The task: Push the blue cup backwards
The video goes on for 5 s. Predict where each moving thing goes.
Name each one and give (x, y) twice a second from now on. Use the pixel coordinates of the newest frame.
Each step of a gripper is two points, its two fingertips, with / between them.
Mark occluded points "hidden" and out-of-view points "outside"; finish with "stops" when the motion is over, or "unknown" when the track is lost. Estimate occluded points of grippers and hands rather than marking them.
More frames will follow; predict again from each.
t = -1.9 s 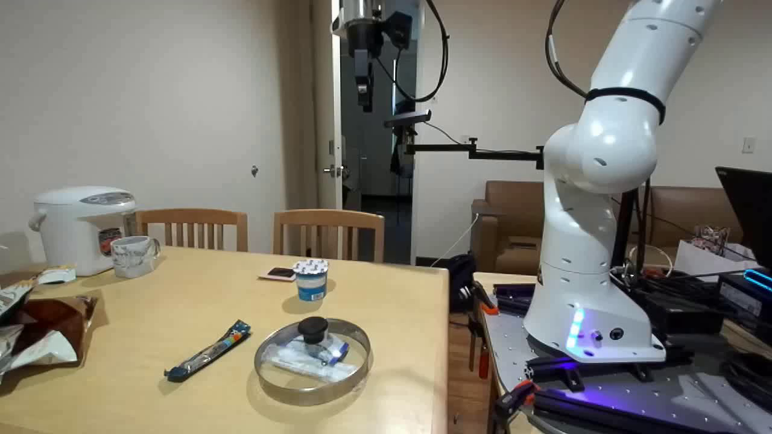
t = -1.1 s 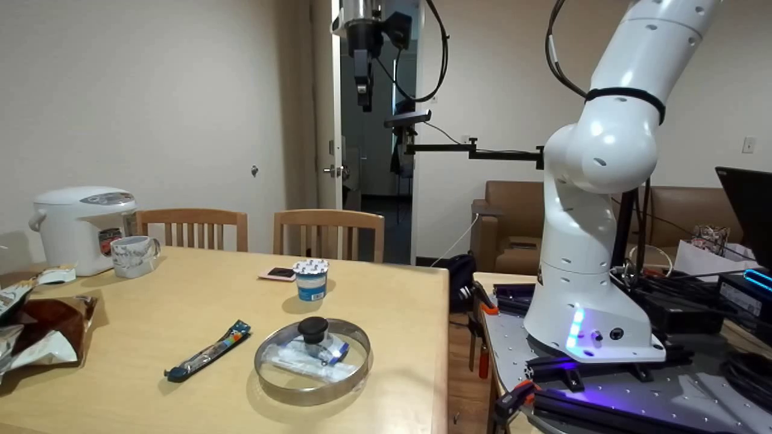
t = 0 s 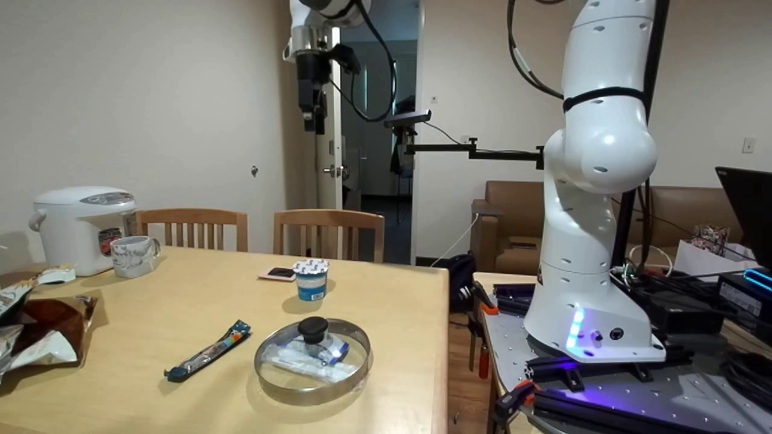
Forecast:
gripper: (321, 135)/(311, 132) (310, 167)/(299, 168) (310, 181)/(299, 184) (304, 184)/(292, 188) (292, 205)/(280, 212) (290, 229)/(278, 238) (287, 248)/(274, 258) (291, 258)/(276, 268) (296, 265)/(278, 274) (299, 267)/(281, 277) (298, 265)/(285, 272)

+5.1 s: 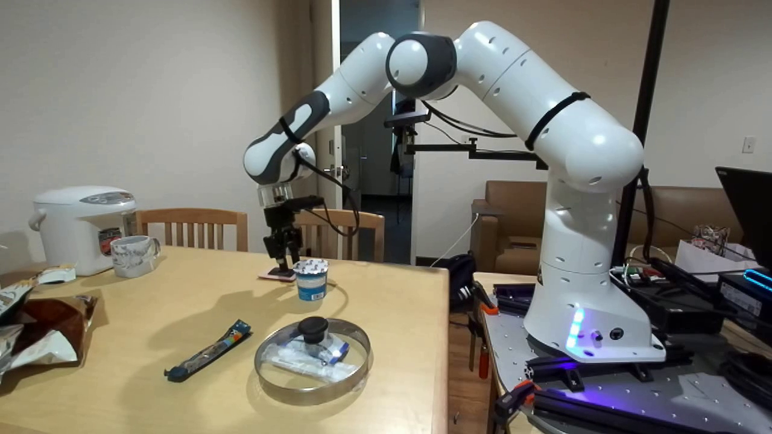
blue and white yogurt cup: (311, 280) (311, 280) (311, 280) (311, 280) (313, 280) (321, 281) (325, 280) (327, 280) (330, 280) (343, 281) (355, 281)
gripper: (298, 265)/(286, 271) (293, 268)/(290, 270) (289, 272)/(289, 272) (291, 274)/(291, 274) (297, 282)/(297, 282) (303, 286)/(303, 286) (311, 284)/(311, 284) (311, 280)/(311, 280) (309, 287)/(309, 287) (326, 295)/(326, 295) (341, 296)/(340, 297)

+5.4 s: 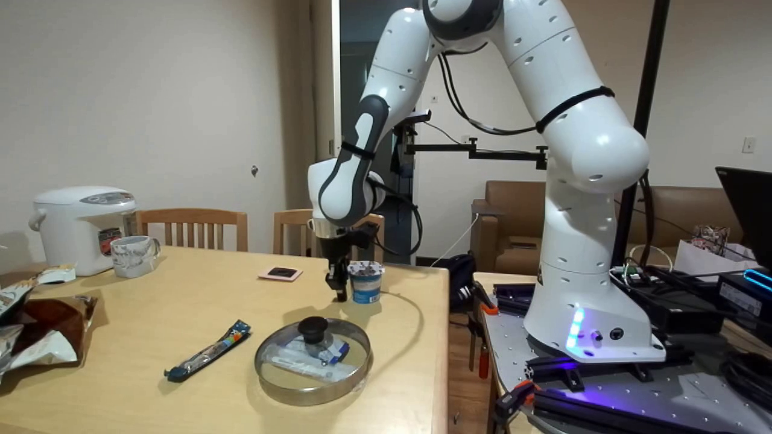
blue and white yogurt cup: (365, 282) (368, 282) (370, 282) (375, 282) (380, 281) (393, 281) stops
gripper: (343, 300)/(343, 300) (347, 300)/(347, 300) (352, 295)/(352, 295) (353, 295)/(353, 295) (357, 295)/(356, 295) (372, 289)/(372, 289) (375, 288)/(375, 290) (375, 287)/(374, 292) (375, 286)/(373, 292) (353, 256)/(348, 270) (344, 231)/(338, 248)

